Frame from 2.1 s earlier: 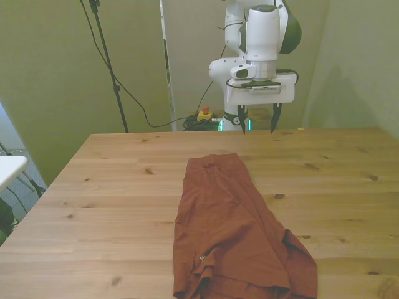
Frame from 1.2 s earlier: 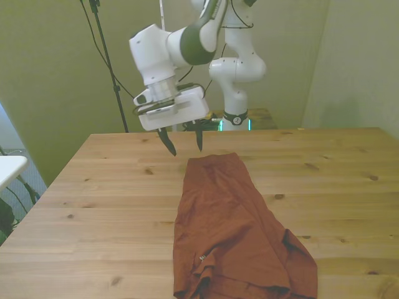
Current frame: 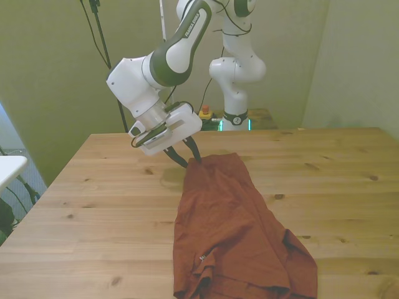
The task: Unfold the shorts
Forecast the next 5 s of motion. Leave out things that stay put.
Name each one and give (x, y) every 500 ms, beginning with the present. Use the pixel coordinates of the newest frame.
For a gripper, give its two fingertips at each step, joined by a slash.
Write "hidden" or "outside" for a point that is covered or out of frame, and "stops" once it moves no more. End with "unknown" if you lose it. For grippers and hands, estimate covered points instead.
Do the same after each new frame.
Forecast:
rust-orange shorts: (236, 237) (236, 237) (237, 237) (237, 237) (238, 237) (243, 237) (246, 234) stops
gripper: (187, 166)/(200, 160) (192, 167)/(197, 165) (194, 164)/(195, 164) (206, 155)/(206, 155) (224, 151)/(224, 151) (253, 148)/(253, 148) (275, 146)/(275, 146) (292, 149)/(297, 145) (254, 159)/(273, 153) (163, 196)/(192, 198) (176, 227)/(201, 233)

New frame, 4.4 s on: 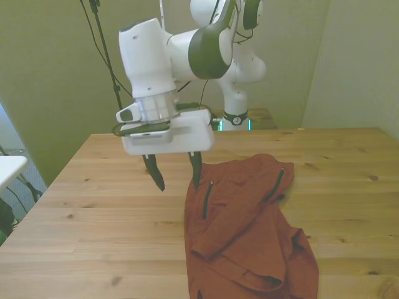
rust-orange shorts: (247, 232) (247, 232) (247, 232) (247, 232) (247, 232) (247, 232) (250, 231) (254, 230) (264, 233) (274, 237) (278, 238)
gripper: (165, 187)/(195, 187) (171, 224)/(196, 229) (196, 240)/(222, 243) (202, 240)/(228, 240) (204, 240)/(216, 241) (212, 238)/(215, 237) (256, 230)/(256, 230) (325, 233)/(325, 233) (376, 245)/(376, 245) (397, 247)/(397, 247) outside

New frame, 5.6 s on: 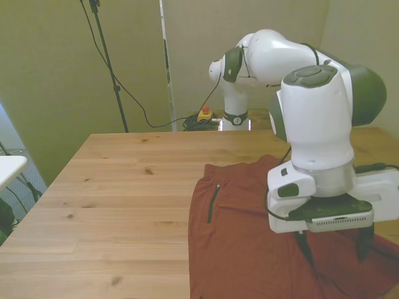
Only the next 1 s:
gripper: (314, 257)/(351, 254) (308, 217)/(351, 217) (306, 172)/(343, 169)

